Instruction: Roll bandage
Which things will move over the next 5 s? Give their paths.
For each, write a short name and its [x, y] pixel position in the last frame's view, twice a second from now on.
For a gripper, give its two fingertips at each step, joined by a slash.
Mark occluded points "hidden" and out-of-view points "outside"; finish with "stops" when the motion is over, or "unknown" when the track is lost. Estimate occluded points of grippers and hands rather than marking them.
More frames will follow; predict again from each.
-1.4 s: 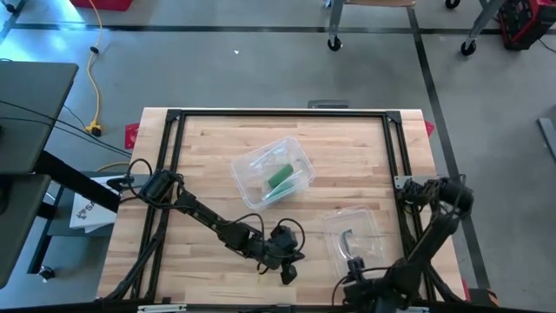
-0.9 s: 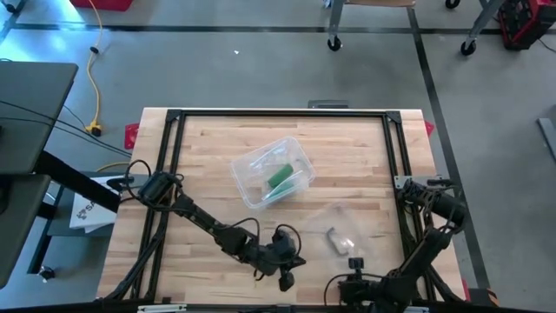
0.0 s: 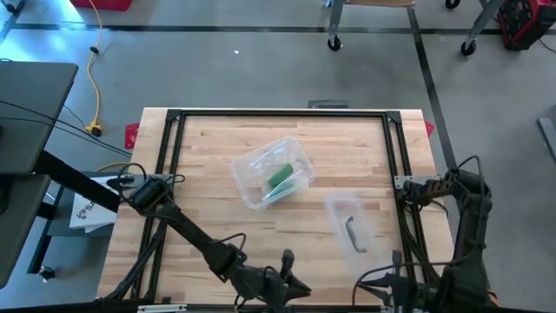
clear lid with black handle: [354, 235] [345, 243] [337, 252] [328, 260] [328, 263] [322, 265] [313, 270] [301, 228] [289, 186] [279, 154] [275, 164]
robot's left gripper: [311, 291]/[310, 294] [320, 290]/[319, 293] [322, 283]/[321, 289] [328, 274]/[331, 276] [330, 261]/[332, 262] [323, 263]/[324, 263] [306, 267]/[307, 268] [305, 216]/[306, 217] [306, 217]/[307, 219] [273, 153]/[274, 155] [269, 162]/[269, 164]
robot's right gripper: [357, 283]/[357, 283] [359, 303]/[359, 303] outside outside outside outside outside/[374, 298] outside/[381, 297] outside/[380, 302] outside/[377, 300] outside/[375, 301]

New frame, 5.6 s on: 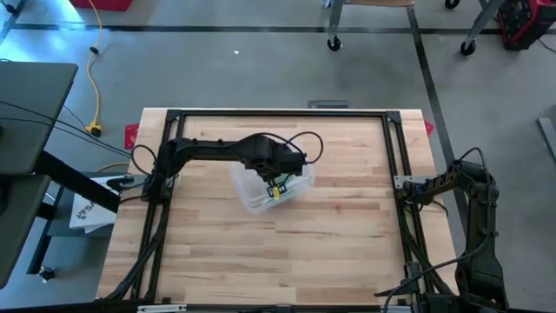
clear plastic box: [273, 175] [272, 176] [271, 178] [270, 180] [267, 184] [265, 189] [263, 190] [260, 191] [258, 191] [273, 177] [278, 174]
clear lid with black handle: [271, 176] [270, 177] [270, 179] [269, 182] [267, 185] [265, 189] [262, 189] [259, 190] [257, 190] [273, 177] [278, 172]
green bandage roll: [281, 178] hidden hidden hidden hidden hidden hidden hidden [268, 194] [280, 183] [285, 178]
pale green tool: [281, 191] [280, 193] [279, 194] [278, 196] [275, 201] [273, 205] [271, 206] [269, 206] [268, 206] [279, 195] [282, 190]
robot's left gripper: [269, 168]/[270, 169] [268, 172]/[268, 174] [269, 174]/[269, 176] [266, 178]/[266, 180] [265, 183]/[266, 185] [264, 185]/[265, 188] [259, 185]/[263, 193] [219, 187]/[221, 190] [231, 189]/[232, 191] [248, 177]/[249, 180] [273, 161]/[274, 162]
robot's right gripper: outside/[375, 301] outside/[375, 301] outside/[375, 300] outside/[375, 301] outside/[375, 301] outside/[375, 301] outside/[375, 303] outside/[375, 304] outside/[371, 302] outside/[362, 300] outside/[354, 298]

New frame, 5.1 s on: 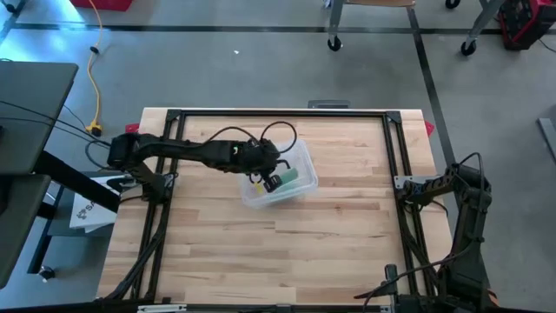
clear plastic box: [278, 174] [277, 174] [279, 167] [280, 160] [282, 150] [284, 139] [286, 130] stops
clear lid with black handle: [278, 172] [277, 172] [279, 164] [280, 156] [282, 145] [284, 133] [286, 123] stops
green bandage roll: [285, 177] [284, 178] [287, 172] [290, 166] [290, 161] [289, 156] stops
pale green tool: [282, 190] [281, 190] [283, 184] [285, 178] [288, 165] [291, 149] [294, 136] stops
robot's left gripper: [274, 165]/[275, 166] [281, 170]/[281, 170] [257, 223]/[257, 223] [258, 184]/[258, 184] [272, 164]/[272, 164] [260, 165]/[260, 165] [233, 174]/[233, 174] [219, 170]/[219, 170] stops
robot's right gripper: outside/[354, 299] [346, 311]/[345, 291] [307, 299]/[302, 287] [298, 205]/[298, 197] [306, 163]/[310, 157] [335, 169]/[336, 162] [352, 187]/[349, 181] [352, 186]/[350, 179] [353, 194]/[350, 187] [349, 185]/[348, 178] [347, 184]/[346, 177]

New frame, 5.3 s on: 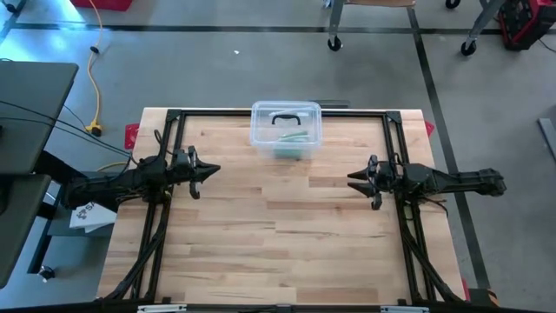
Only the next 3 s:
robot's right gripper: [347, 184]/[347, 177] [350, 188]/[349, 180] stops

